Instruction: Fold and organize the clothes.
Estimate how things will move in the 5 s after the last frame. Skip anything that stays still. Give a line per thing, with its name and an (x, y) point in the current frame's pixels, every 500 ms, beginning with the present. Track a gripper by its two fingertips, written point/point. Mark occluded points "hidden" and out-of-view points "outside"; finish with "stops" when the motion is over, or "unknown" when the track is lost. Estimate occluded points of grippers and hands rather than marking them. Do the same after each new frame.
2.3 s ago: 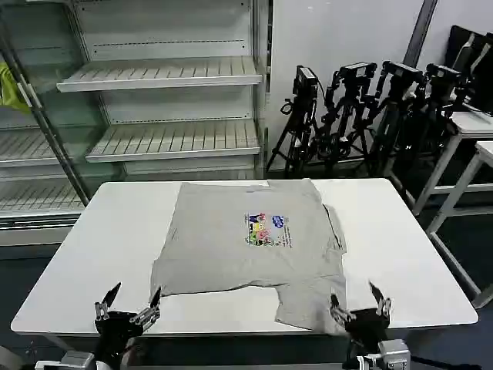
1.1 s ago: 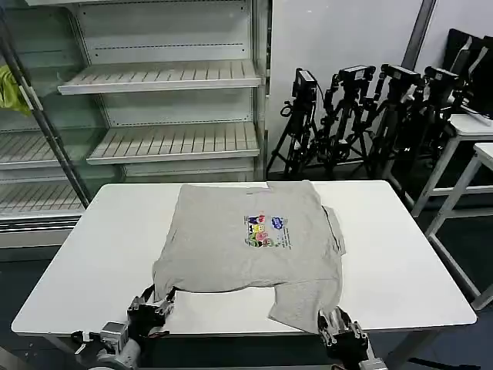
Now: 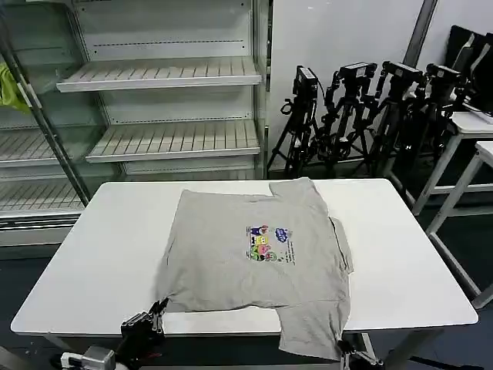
grey printed polo shirt: (260, 259) (260, 250) (260, 242) (260, 237) (259, 235) (258, 234) (263, 250) (267, 266) (271, 279) stops
robot's left gripper: (165, 299)/(167, 299) (156, 288)/(158, 289) (158, 274)/(160, 274) (159, 254)/(161, 255) (152, 244)/(178, 250) (169, 266)/(171, 266) (176, 282)/(178, 283) (175, 305)/(177, 305) (146, 305)/(177, 311) (135, 269)/(166, 275) (158, 241)/(183, 245)
robot's right gripper: (341, 322)/(341, 322) (357, 274)/(357, 274) (357, 239)/(357, 239) (341, 221)/(341, 221) (316, 228)/(342, 223) (320, 249)/(343, 245) (333, 273)/(333, 273) (342, 304)/(342, 304) (346, 291)/(378, 286) (350, 236)/(380, 232) (325, 202)/(349, 199)

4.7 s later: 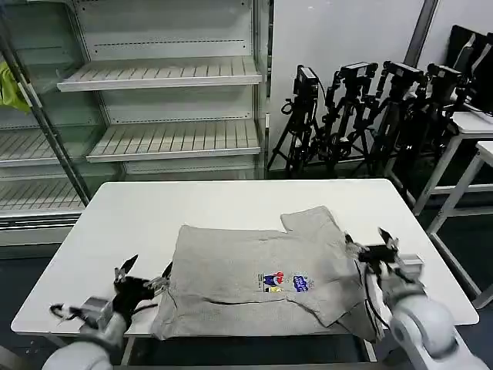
grey printed polo shirt: (270, 281) (270, 281) (270, 281) (268, 280) (265, 279) (263, 276) (262, 280) (260, 293) stops
robot's left gripper: (143, 256)/(172, 261) (164, 232)/(189, 237) (186, 228)/(187, 228) (191, 232)/(192, 232) (191, 228)/(192, 229) (186, 217)/(188, 217) (179, 233)/(180, 233) (172, 260)/(193, 270) (166, 260)/(193, 269) (151, 276)/(180, 276) (179, 289)/(181, 289)
robot's right gripper: (339, 219)/(367, 216) (317, 196)/(340, 193) (310, 208)/(331, 205) (318, 218)/(318, 218) (312, 208)/(312, 208) (318, 187)/(318, 187) (338, 205)/(338, 205) (336, 253)/(363, 252) (342, 258)/(371, 257) (349, 261)/(381, 261) (352, 264)/(385, 264)

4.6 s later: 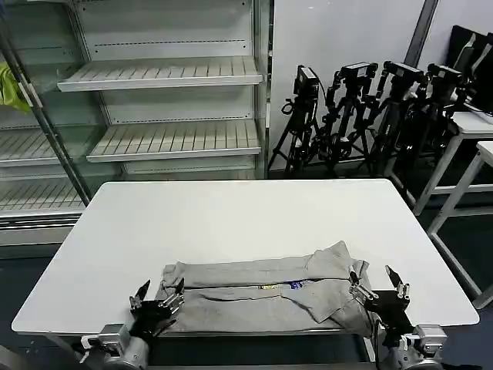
grey printed polo shirt: (260, 294) (259, 294) (257, 293) (220, 291) (144, 287) (168, 286) (194, 282) (203, 277) stops
robot's left gripper: (154, 281)/(182, 279) (180, 289)/(182, 289) (183, 288)/(185, 287) (131, 279)/(133, 278) (40, 264)/(42, 262) (148, 275)/(150, 273) (214, 269)/(216, 268) (215, 259)/(230, 244) (166, 249)/(182, 234) (135, 281)/(155, 268) (149, 290)/(169, 280)
robot's right gripper: (350, 262)/(382, 261) (353, 264)/(385, 264) (352, 263)/(385, 263) (349, 260)/(382, 260) (343, 256)/(375, 256) (346, 263)/(379, 263) (347, 269)/(380, 269) (342, 270)/(375, 270) (334, 268)/(367, 267) (327, 266)/(358, 265) (335, 265)/(367, 264)

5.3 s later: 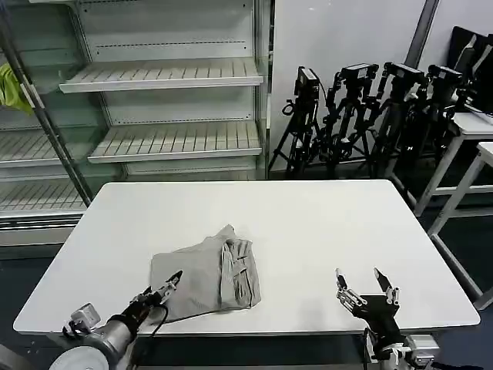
grey printed polo shirt: (205, 277) (210, 274) (211, 274) (127, 255) (51, 238) (106, 247) (190, 242) (223, 234) (230, 237) (234, 238) (234, 238)
robot's left gripper: (165, 288)/(184, 279) (179, 279)/(181, 279) (179, 275)/(181, 274) (134, 256)/(136, 255) (27, 203)/(30, 203) (124, 243)/(126, 244) (229, 241)/(231, 241) (249, 207)/(271, 203) (220, 187)/(243, 184) (153, 220)/(183, 219) (144, 244)/(177, 248)
robot's right gripper: (337, 265)/(369, 264) (341, 265)/(374, 265) (341, 265)/(375, 265) (334, 262)/(367, 261) (321, 253)/(353, 251) (326, 257)/(359, 255) (329, 264)/(362, 262) (332, 262)/(365, 261) (333, 256)/(366, 255) (332, 253)/(366, 252) (331, 253)/(365, 251)

